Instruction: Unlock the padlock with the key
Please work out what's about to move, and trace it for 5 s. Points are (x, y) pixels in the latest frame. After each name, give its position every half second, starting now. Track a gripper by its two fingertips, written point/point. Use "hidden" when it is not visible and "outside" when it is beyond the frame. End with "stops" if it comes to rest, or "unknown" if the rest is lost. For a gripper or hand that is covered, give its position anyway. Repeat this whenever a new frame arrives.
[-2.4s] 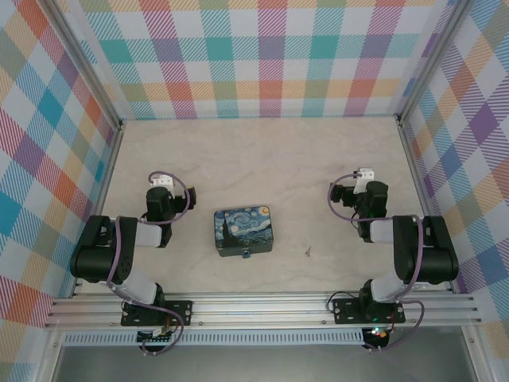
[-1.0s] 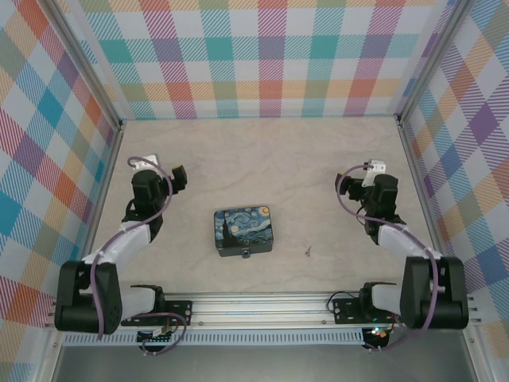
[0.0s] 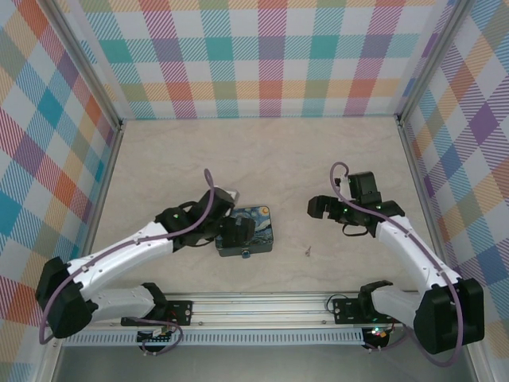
Starry Night tin box: (243, 231) (244, 223) (245, 213) (244, 206) (243, 198) (243, 193) stops
small blue padlock: (246, 254) (245, 245) (244, 235) (242, 227) (240, 219) (239, 214) stops
small metal key: (308, 251) (308, 251) (308, 251) (308, 251) (308, 251) (308, 251) (278, 207) (271, 206) (266, 203) stops
robot's left gripper: (222, 221)/(249, 227) (238, 226)/(265, 232) (238, 208)/(265, 211) (236, 186)/(261, 188) (233, 181)/(259, 184) (226, 180)/(253, 183) (237, 174)/(258, 180) (260, 181)/(265, 188) (267, 192)/(268, 195) stops
robot's right gripper: (311, 208)/(336, 212) (310, 211)/(335, 216) (304, 235)/(323, 241) (303, 249)/(315, 253) (309, 252)/(314, 253) (304, 246)/(305, 246) (284, 212)/(285, 212) (270, 208)/(270, 208) (265, 199)/(266, 199) stops

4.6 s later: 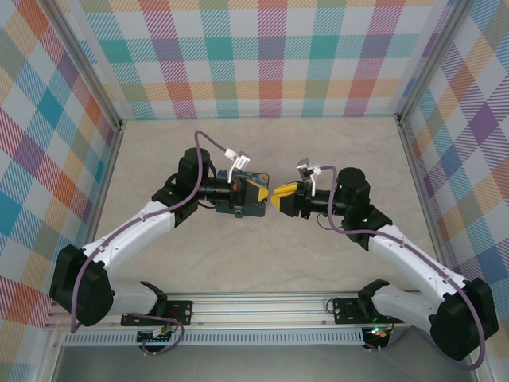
small metal key: (266, 202) (265, 202) (264, 202) (269, 206) (276, 210) (279, 212) (270, 203) (261, 195) (255, 189) stops
robot's left gripper: (268, 193)/(268, 193) (269, 193)/(269, 193) (269, 191)/(269, 191) (269, 190)/(269, 190) (232, 166)/(248, 171) (218, 211)/(236, 212) (228, 220)/(244, 222) (227, 213)/(243, 215) (230, 211)/(244, 213) (232, 210)/(245, 212) (238, 212)/(247, 214)
robot's right gripper: (271, 199)/(274, 193) (265, 201)/(267, 197) (265, 201)/(266, 198) (266, 199)/(266, 199) (276, 206)/(276, 206) (281, 215)/(281, 215) (272, 208)/(272, 208) (256, 190)/(256, 190) stops

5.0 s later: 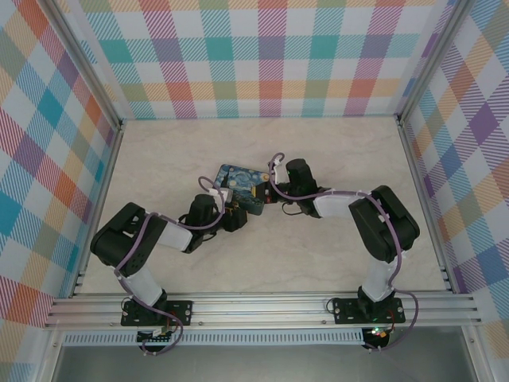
small metal key: (251, 190) (251, 190) (250, 191) (249, 192) (253, 193) (257, 208) (261, 225) (259, 221) (257, 216) stops
robot's left gripper: (238, 212)/(247, 214) (236, 210)/(245, 211) (235, 209)/(243, 208) (234, 208)/(240, 207) (235, 208)/(240, 208) (244, 211)/(247, 210) (247, 213)/(250, 211) stops
robot's right gripper: (253, 192)/(253, 192) (252, 192)/(252, 192) (251, 193)/(252, 193) (251, 193)/(251, 193) (256, 193)/(256, 193) (273, 232)/(273, 232) (265, 232)/(265, 232) (260, 224)/(260, 224) (257, 221)/(257, 221) stops

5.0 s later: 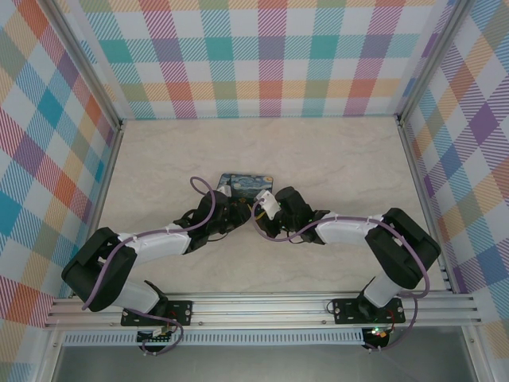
small blue padlock: (246, 202) (246, 202) (246, 202) (246, 202) (247, 203) hidden hidden (261, 220) stops
small metal key: (255, 216) (254, 215) (258, 213) (254, 213) (256, 213) (263, 215) (267, 220) (266, 224) stops
robot's left gripper: (247, 213)/(250, 211) (247, 213)/(250, 211) (248, 212)/(250, 211) (248, 212)/(250, 211) (249, 212)/(252, 210) (259, 213)/(261, 211) (258, 216)/(265, 210) (245, 213)/(257, 204) (247, 220)/(254, 212) (254, 224)/(259, 218) (258, 222)/(261, 217)
robot's right gripper: (257, 220)/(257, 220) (257, 220)/(257, 219) (257, 219)/(257, 219) (254, 216)/(254, 216) (256, 216)/(256, 216) (265, 218)/(265, 218) (267, 223)/(268, 222) (269, 227)/(269, 227) (266, 227)/(266, 227) stops

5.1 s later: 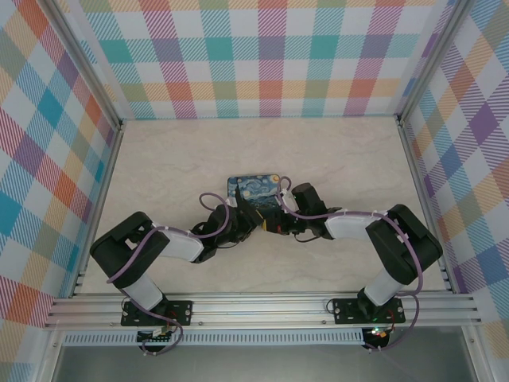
robot's right gripper: (263, 227)/(264, 227) (262, 226)/(263, 226) (262, 226)/(262, 226) (263, 225)/(264, 225) (264, 224)/(265, 225) (264, 224)/(264, 224) (263, 222)/(263, 222) (264, 222)/(265, 223) (265, 222)/(265, 222) (266, 220)/(267, 221) (269, 219)/(274, 222)

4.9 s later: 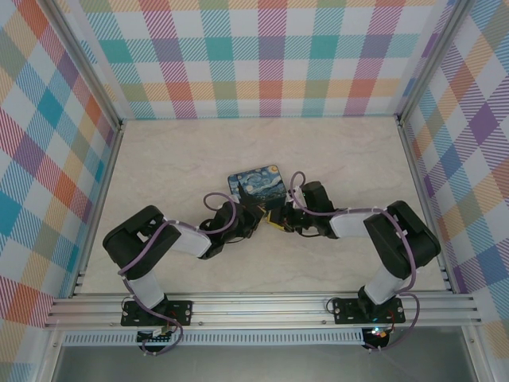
robot's right gripper: (267, 219)/(270, 222) (278, 213)/(285, 212) (282, 211)/(296, 193) (275, 228)/(280, 212) (274, 224)/(277, 215) (270, 221)/(272, 214) (267, 217)/(268, 214) (267, 214)/(268, 214) (266, 214)/(266, 214) (267, 215)/(267, 215) (270, 218)/(270, 218)

